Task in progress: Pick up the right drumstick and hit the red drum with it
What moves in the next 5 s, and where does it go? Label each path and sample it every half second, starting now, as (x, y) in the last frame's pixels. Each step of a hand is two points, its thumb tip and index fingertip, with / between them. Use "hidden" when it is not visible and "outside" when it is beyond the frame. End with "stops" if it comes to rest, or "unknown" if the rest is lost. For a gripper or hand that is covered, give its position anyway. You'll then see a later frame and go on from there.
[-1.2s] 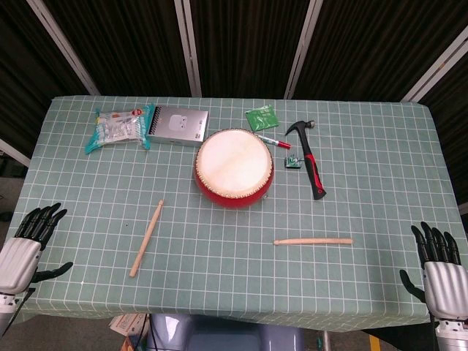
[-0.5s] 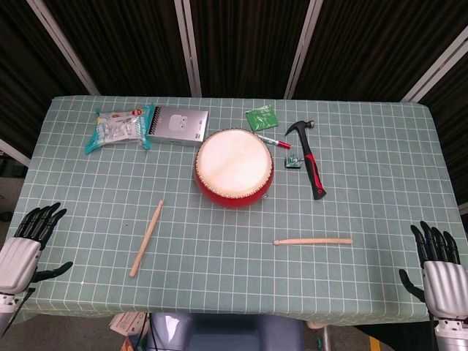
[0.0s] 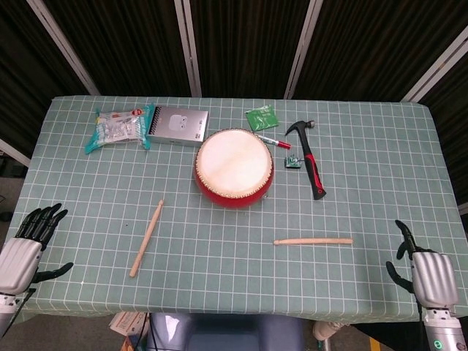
wooden drumstick: (313, 241) (313, 241) (313, 241) (313, 241) (313, 241) (312, 234) (323, 211) (324, 181) (294, 165) (283, 141) (273, 149)
right robot hand: (388, 262)/(396, 221) (351, 249)/(349, 229) (334, 244)/(334, 229) (334, 245)/(335, 234) (335, 243)/(336, 236) (334, 239)/(335, 233) (347, 221)/(349, 216) (349, 193)/(352, 187) (321, 175)/(322, 168) (307, 154)/(310, 148) (297, 162)/(301, 156)

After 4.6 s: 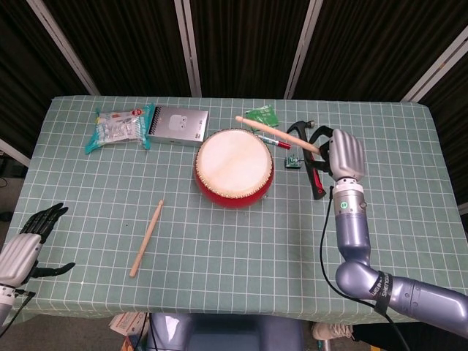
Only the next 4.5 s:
wooden drumstick: (282, 135) (271, 153) (281, 130) (294, 117) (289, 141) (285, 165) (320, 169) (339, 212) (326, 238) (320, 243)
right robot hand: (306, 149)/(309, 144) (295, 165)/(298, 159) (306, 145)/(309, 138) (319, 133)/(322, 127) (314, 149)/(314, 142) (311, 166)/(310, 158) (346, 176)/(348, 170) (363, 220)/(365, 214) (351, 243)/(352, 237) (347, 248)/(347, 242)

